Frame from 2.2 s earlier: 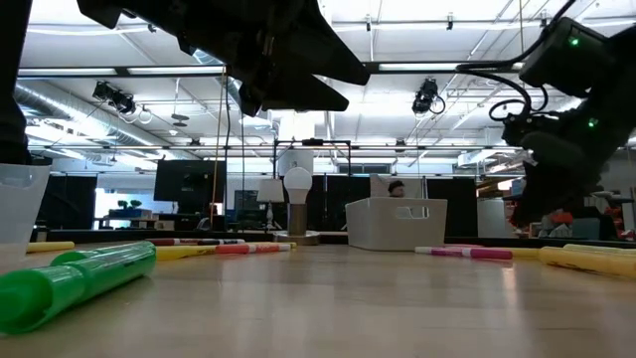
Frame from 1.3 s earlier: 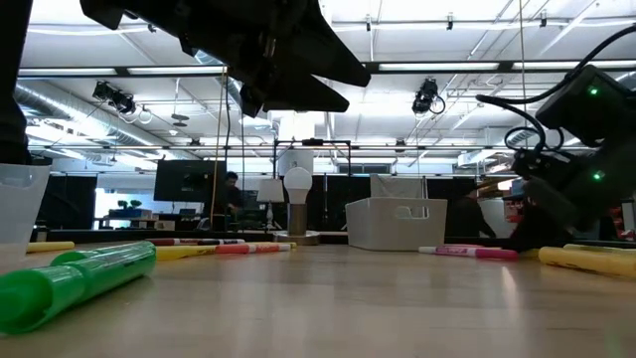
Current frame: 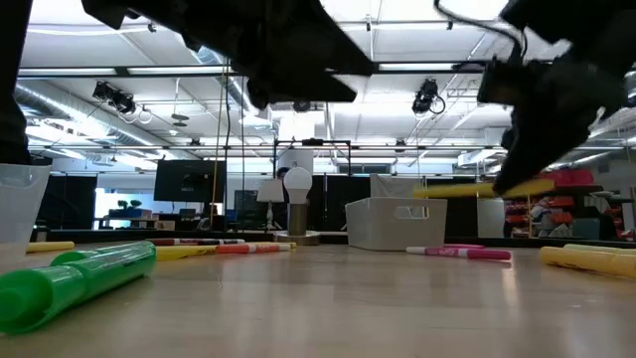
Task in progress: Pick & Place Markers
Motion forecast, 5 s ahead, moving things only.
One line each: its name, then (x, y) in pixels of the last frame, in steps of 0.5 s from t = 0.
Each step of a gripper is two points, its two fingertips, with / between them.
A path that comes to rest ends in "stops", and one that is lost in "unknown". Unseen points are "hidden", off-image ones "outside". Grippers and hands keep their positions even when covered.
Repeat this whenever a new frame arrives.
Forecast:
yellow highlighter: (484, 189) (422, 119) (368, 82) (370, 42) (370, 15) (258, 13) (91, 20) hidden hidden hidden hidden
robot's left gripper: (356, 94)/(371, 67) (370, 81)/(378, 68) (308, 60)/(322, 36) (350, 13)/outside outside outside (42, 12)/(39, 2) outside outside outside (223, 38)/(228, 15)
robot's right gripper: (497, 192)/(496, 194) (444, 128)/(440, 134) (374, 87)/(374, 93) (369, 20)/(367, 29) (370, 21)/(368, 30) (381, 27)/(376, 50) (383, 42)/(377, 64) (383, 44)/(377, 66) (384, 47)/(378, 69) (382, 51)/(377, 72) (405, 75)/(403, 87)

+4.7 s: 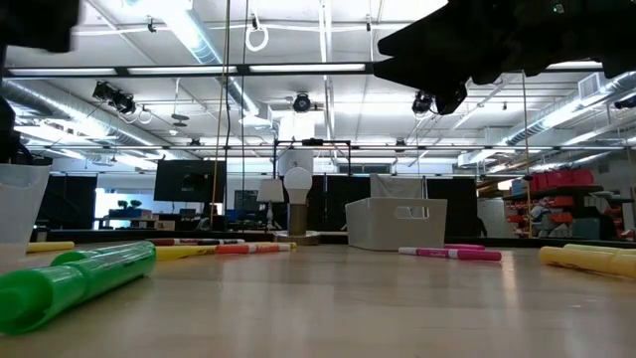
black-capped marker: (216, 242) (216, 242) (216, 242) (216, 242) (216, 242) (219, 237) (229, 225) (257, 195) (361, 89) (383, 54) (384, 41)
robot's left gripper: (54, 48)/(51, 4) (251, 74)/(260, 63) (277, 176)/(293, 178) (247, 216)/(266, 224) (203, 237)/(227, 239) (205, 250)/(216, 251) (207, 251)/(211, 252) (255, 197)/(258, 196) (351, 89)/(354, 86) (383, 50)/(387, 46) (387, 45)/(391, 40)
robot's right gripper: (382, 51)/(377, 72) (436, 71)/(433, 83) (482, 104)/(479, 115) (482, 108)/(479, 120) (456, 103)/(454, 115) (446, 94)/(444, 106) (446, 94)/(444, 106) (447, 95)/(444, 107) (422, 72)/(419, 90) (403, 16)/(396, 48) (397, 11)/(393, 34)

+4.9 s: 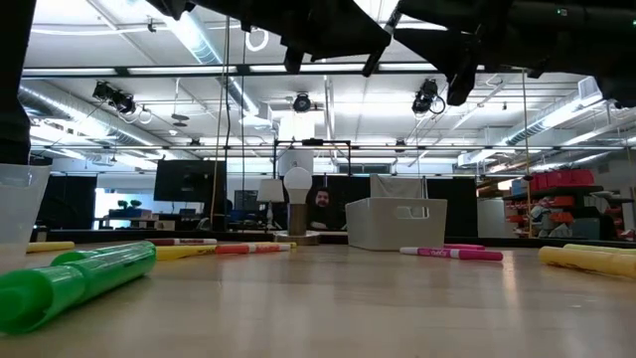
black-capped marker: (384, 41) (384, 42) (385, 42) (407, 94) (402, 170) hidden hidden hidden hidden hidden hidden
robot's left gripper: (386, 42)/(390, 37) (387, 45)/(391, 39) (388, 44)/(392, 38) (367, 95)/(379, 85) (372, 120)/(385, 111) (372, 120)/(385, 111) (372, 119)/(385, 110) (373, 111)/(387, 100) (365, 113)/(380, 104) (366, 120)/(382, 112) (366, 123)/(382, 115)
robot's right gripper: (398, 13)/(394, 36) (393, 20)/(390, 40) (377, 22)/(377, 26) (394, 85)/(395, 87) (389, 194)/(392, 195) (396, 222)/(400, 223) (384, 197)/(393, 200) (430, 92)/(433, 98) (528, 138)/(529, 139) (609, 235)/(626, 228) (607, 269)/(628, 269)

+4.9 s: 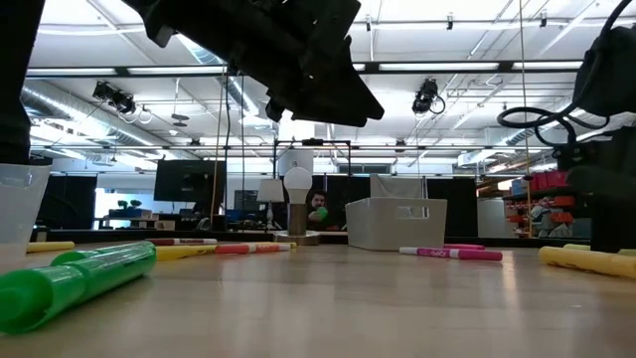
yellow highlighter: (608, 254) (597, 254) (585, 203) hidden hidden hidden hidden hidden hidden hidden hidden
robot's left gripper: (366, 122)/(382, 114) (367, 123)/(383, 116) (368, 123)/(383, 115) (369, 123)/(385, 115) (373, 116)/(389, 107) (375, 114)/(390, 104) (377, 109)/(393, 98) (377, 109)/(393, 98) (376, 111)/(393, 100) (268, 174)/(282, 170) (176, 238)/(196, 238)
robot's right gripper: (601, 266)/(625, 266) (621, 271)/(629, 271) (593, 217)/(598, 217) outside outside outside (589, 78)/(570, 101) (513, 203)/(527, 210) (477, 207)/(491, 213) (457, 190)/(468, 201) (453, 184)/(463, 195)

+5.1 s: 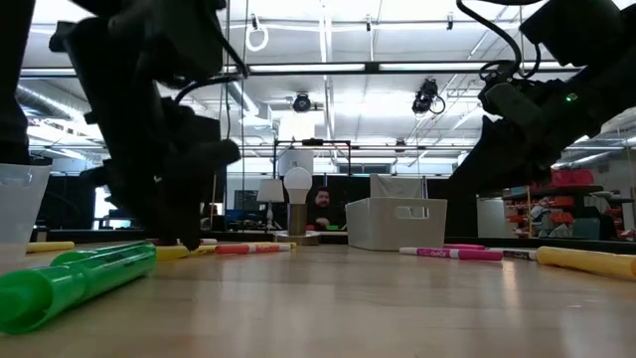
yellow highlighter: (181, 252) (159, 209) (137, 166) hidden hidden hidden hidden hidden hidden hidden hidden
orange Expo marker: (252, 249) (261, 249) (270, 250) (285, 251) (303, 251) (320, 252) (341, 254) (366, 255) (394, 257) (422, 256) (434, 255)
brown-capped marker: (181, 242) (181, 242) (181, 242) (181, 242) (181, 242) (181, 242) (181, 242) (181, 242) (181, 242) (186, 242) (231, 227)
robot's left gripper: (173, 248)/(194, 249) (173, 263)/(179, 264) (132, 193)/(136, 195) outside outside outside (142, 86)/(156, 78) (205, 184)/(218, 189) (170, 234)/(186, 239) (179, 246)/(183, 247) (225, 229)/(229, 228)
robot's right gripper: (451, 183)/(462, 193) (452, 183)/(462, 194) (452, 183)/(462, 193) (450, 181)/(460, 192) (445, 173)/(454, 185) stops

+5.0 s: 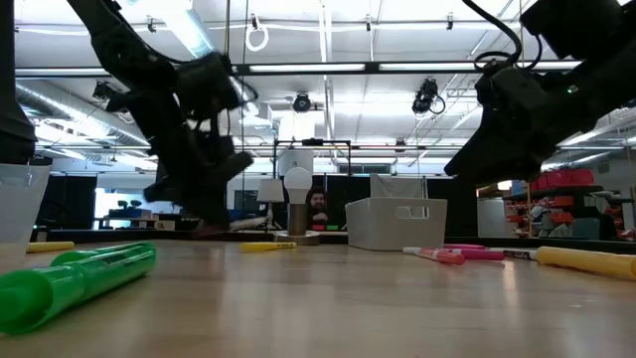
brown-capped marker: (231, 227) (326, 73) (409, 29) (410, 18) (413, 35) (405, 104) (397, 174) (394, 204) stops
robot's left gripper: (225, 229)/(229, 228) (328, 77)/(329, 72) (409, 37)/(412, 30) (410, 32)/(413, 25) (408, 48)/(414, 36) (368, 120)/(389, 106) (369, 121)/(388, 109) (370, 123)/(389, 111) (370, 123)/(389, 111) (371, 123)/(390, 111) (372, 129)/(391, 117)
robot's right gripper: (446, 173)/(453, 185) (431, 100)/(425, 123) (402, 55)/(395, 83) (394, 23)/(389, 47) (392, 82)/(392, 84) (426, 113)/(427, 114) (392, 195)/(394, 196) (399, 221)/(403, 223) (395, 215)/(399, 217) (400, 118)/(401, 123) (475, 153)/(471, 161)

